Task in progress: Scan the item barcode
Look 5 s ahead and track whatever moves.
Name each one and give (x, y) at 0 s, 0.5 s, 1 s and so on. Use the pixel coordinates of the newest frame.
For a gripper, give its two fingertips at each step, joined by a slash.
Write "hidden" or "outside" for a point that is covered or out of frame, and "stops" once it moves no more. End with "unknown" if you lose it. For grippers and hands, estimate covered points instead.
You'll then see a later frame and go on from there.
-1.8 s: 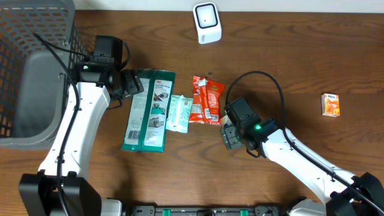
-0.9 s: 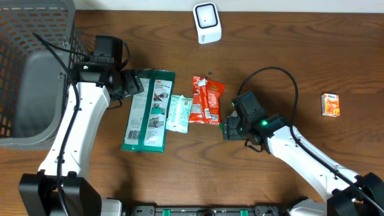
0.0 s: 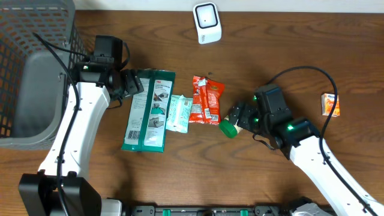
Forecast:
robot's right gripper: (229, 111)/(252, 121) (235, 117)/(252, 132) (230, 120)/(249, 132) (237, 109)/(248, 107) (223, 115)/(234, 113) (221, 119)/(243, 134) (218, 122)/(238, 141) (221, 125)/(234, 138) (224, 124)/(241, 129) (229, 125)/(253, 127) (226, 115)/(252, 112)

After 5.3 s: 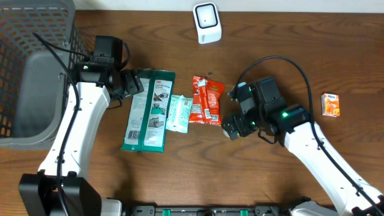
jar with green lid: (233, 126) (233, 126) (233, 126) (234, 125) (237, 122) (239, 119) stops
robot's right gripper: (223, 124)/(246, 112) (226, 114)/(244, 95) (224, 128)/(236, 111) (227, 129)/(239, 112) (230, 125)/(241, 113) (232, 115)/(250, 115) (229, 114)/(255, 111) (233, 119)/(245, 110) (230, 113)/(246, 112) (228, 116)/(249, 112) (228, 119)/(248, 117)

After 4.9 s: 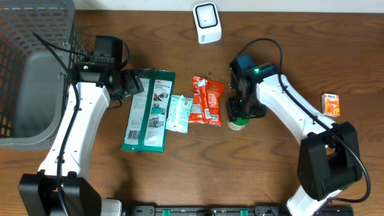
jar with green lid: (238, 118) (237, 118) (237, 119) (237, 119) (237, 119) (239, 111) (241, 101) hidden (211, 17) (204, 9) (205, 10)
robot's right gripper: (230, 119)/(248, 117) (224, 120)/(251, 115) (228, 120)/(249, 110) (227, 121)/(246, 111) (225, 127)/(242, 116) (228, 125)/(242, 117) (229, 110)/(246, 103) (221, 47)/(242, 41) (200, 14)/(219, 10) (197, 1)/outside (199, 3)/(215, 1)

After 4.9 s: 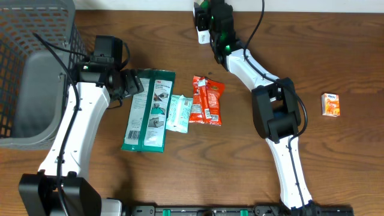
jar with green lid: (205, 10) (210, 12) (238, 33) (288, 78) (316, 95) (319, 95) stops
robot's right gripper: (199, 4)/(215, 1) (199, 8)/(215, 5) (236, 34)/(256, 29) (281, 84)/(300, 84) (305, 95)/(323, 99) (305, 90)/(333, 96) (285, 69)/(313, 75) (220, 75)/(236, 76) (193, 80)/(208, 77) (197, 81)/(210, 80) (204, 81)/(204, 81)

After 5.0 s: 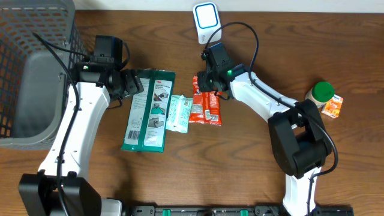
red Nescafe stick sachet: (206, 101) (233, 103) (259, 104) (265, 109) (266, 115) (266, 116) (266, 116) (264, 117) (262, 118) (262, 115) (260, 113)
robot's right gripper: (203, 81)/(205, 81) (224, 74)/(224, 74) (261, 85)/(261, 85) (262, 96)/(262, 96) (245, 105)/(260, 105) (284, 117)/(284, 117) (279, 137)/(279, 137) (283, 119)/(283, 119) (282, 128)/(282, 128) (279, 113)/(279, 113) (275, 104)/(275, 104)

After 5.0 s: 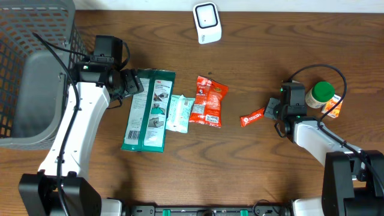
red Nescafe stick sachet: (260, 113) (260, 114) (257, 112) (254, 110) (254, 110) (254, 110) (254, 110) (254, 110) (256, 113) (257, 102) (263, 68)
robot's right gripper: (275, 104)/(275, 104) (275, 116)/(275, 116) (269, 97)/(269, 97) (260, 98)/(260, 98) (261, 90)/(269, 91) (245, 112)/(257, 112) (249, 117)/(259, 117) (251, 118)/(257, 119) (253, 118)/(253, 118) (256, 114)/(256, 114) (263, 80)/(263, 80)

